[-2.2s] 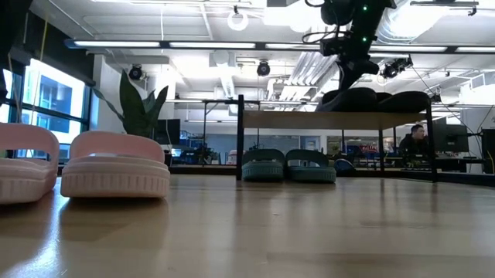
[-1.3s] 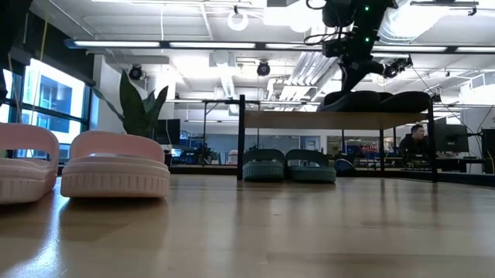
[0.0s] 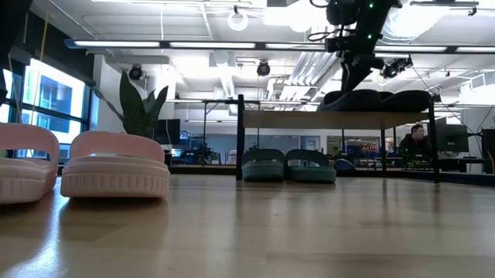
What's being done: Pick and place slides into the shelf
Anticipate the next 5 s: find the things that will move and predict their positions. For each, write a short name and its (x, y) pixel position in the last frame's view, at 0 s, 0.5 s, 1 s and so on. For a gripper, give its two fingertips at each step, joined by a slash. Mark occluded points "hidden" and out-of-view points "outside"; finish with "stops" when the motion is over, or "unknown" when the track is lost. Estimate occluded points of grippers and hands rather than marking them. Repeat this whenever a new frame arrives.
pink slide sandal: (115, 165) (115, 165) (115, 165) (115, 165) (115, 165) (115, 165) (115, 165) (115, 165) (120, 160) (156, 118) (191, 76)
robot's left gripper: outside outside outside outside outside outside (133, 72)/(136, 73) (127, 93)/(129, 96) (118, 114)/(118, 127) (112, 130)/(112, 141) (115, 128)/(115, 129)
robot's right gripper: (345, 95)/(343, 93) (348, 81)/(346, 80) (357, 30)/(357, 33) outside outside outside/(489, 3) outside/(488, 6) outside/(488, 6) outside/(490, 7) outside/(490, 8) (493, 2)/(488, 10)

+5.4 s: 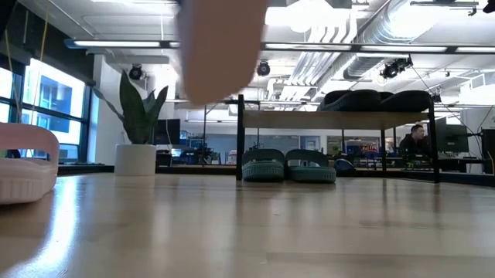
pink slide sandal: (222, 40) hidden (402, 25) (416, 105) (380, 168) (398, 168) (411, 172) (425, 168) (430, 170) stops
robot's left gripper: (207, 20)/(207, 19) outside outside (404, 85)/(404, 85) (387, 126)/(387, 126) (401, 119)/(402, 124) (402, 103)/(412, 123) (416, 72)/(431, 95) (436, 93)/(447, 114) (424, 67)/(436, 83) outside
robot's right gripper: (493, 2)/(488, 10) (493, 2)/(489, 10) (493, 2)/(490, 10) (492, 4)/(488, 12) (492, 5)/(488, 12) (492, 5)/(488, 12) (492, 5)/(488, 12) (492, 5)/(488, 12) outside/(491, 9) outside/(493, 7) outside/(484, 2)

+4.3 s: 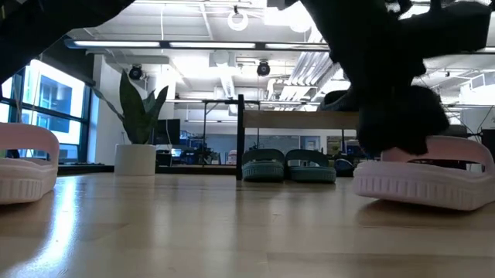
pink slide sandal: (428, 173) (428, 173) (428, 173) (428, 173) (428, 173) (428, 173) (428, 173) (428, 173) (428, 173) (433, 161) (447, 156)
robot's left gripper: (422, 99)/(432, 120) outside outside outside outside outside outside outside outside outside outside
robot's right gripper: outside/(492, 8) outside/(493, 4) outside/(458, 2) outside outside outside (461, 59)/(459, 62) (464, 104)/(461, 105) (450, 144)/(450, 134) (435, 145)/(433, 140) (438, 128)/(438, 128)

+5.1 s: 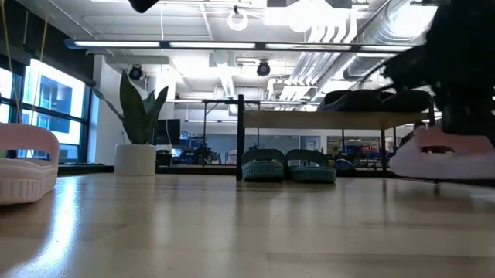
pink slide sandal: (452, 156) (450, 161) (437, 168) stops
robot's right gripper: (450, 129)/(450, 129) (447, 138)/(447, 138) (427, 148)/(427, 148) (424, 155)/(424, 155) (425, 156)/(425, 156) (425, 159)/(424, 153) (426, 160)/(425, 153) (420, 154)/(419, 148) (440, 110)/(440, 106) outside outside

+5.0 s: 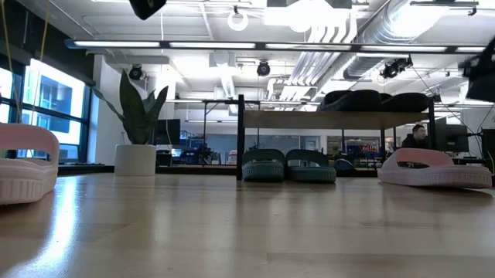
pink slide sandal: (433, 169) (433, 169) (427, 169) (418, 168) (410, 168) (408, 168) (403, 168) (399, 168) stops
robot's right gripper: outside (491, 199)/(491, 199) (454, 189)/(454, 189) (441, 185)/(441, 185) (418, 183)/(418, 183) (415, 182)/(415, 182) (409, 181)/(409, 181) (405, 182)/(405, 182) (407, 184)/(407, 184) (396, 176)/(396, 176) (344, 119)/(344, 119)

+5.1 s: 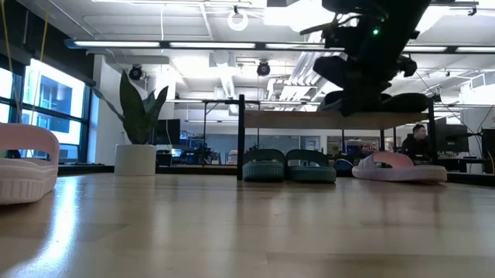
robot's right gripper: (345, 115)/(345, 115) (367, 81)/(367, 81) (401, 66)/(401, 66) (400, 64)/(400, 64) (396, 61)/(396, 61) (396, 61)/(396, 61) (399, 60)/(399, 60) (400, 60)/(400, 60) (399, 60)/(399, 60) (398, 59)/(398, 59) (402, 60)/(402, 60)

